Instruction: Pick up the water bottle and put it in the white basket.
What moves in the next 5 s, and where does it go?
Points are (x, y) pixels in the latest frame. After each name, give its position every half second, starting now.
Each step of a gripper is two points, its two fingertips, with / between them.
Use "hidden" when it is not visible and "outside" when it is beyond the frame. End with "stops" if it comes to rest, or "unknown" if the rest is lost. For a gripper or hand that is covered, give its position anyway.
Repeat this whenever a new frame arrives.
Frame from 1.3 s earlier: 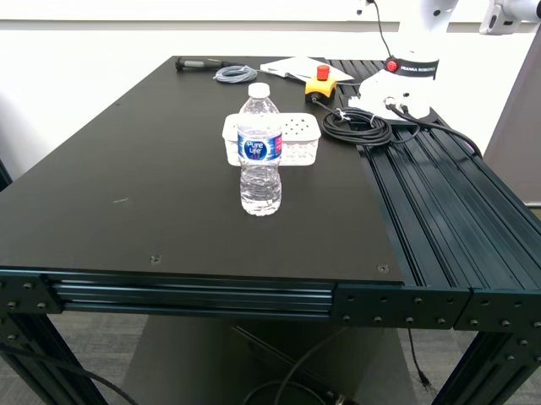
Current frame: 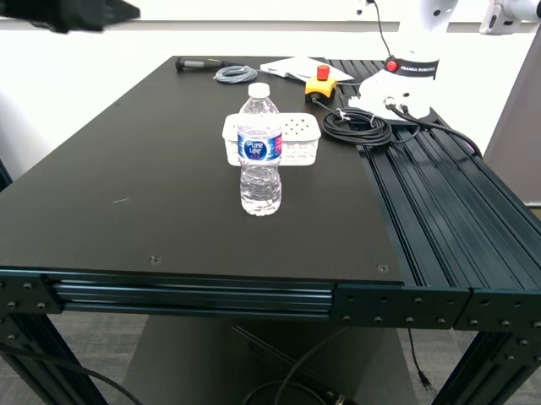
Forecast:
clear water bottle with blue label: (260, 152) (260, 152) (260, 152) (260, 152) (258, 150) (256, 148) (260, 152) (260, 153) (262, 154) (270, 147) (272, 86)
black robot gripper: (127, 14)/(139, 12) (176, 39)/(187, 36) (216, 62)/(224, 57) (248, 79)/(248, 72) (263, 85)/(258, 78) (262, 84)/(256, 77) (260, 86)/(255, 80) (263, 85)/(258, 79) (267, 103)/(263, 93) (277, 109)/(273, 97) (281, 49)/(278, 43)

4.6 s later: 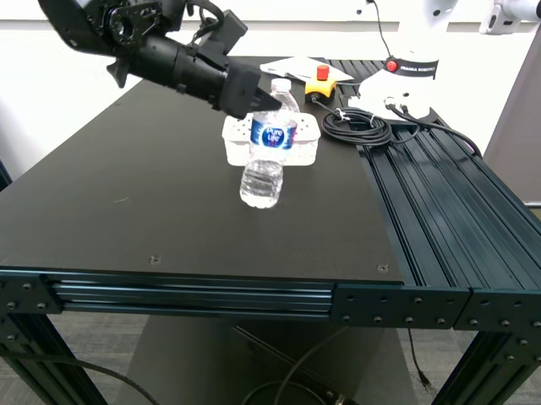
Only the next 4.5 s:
clear water bottle with blue label: (271, 145) (272, 72) (272, 71) (258, 86) (243, 100) (238, 106) stops
black robot gripper: (280, 106)/(276, 94) (281, 35)/(278, 30) stops

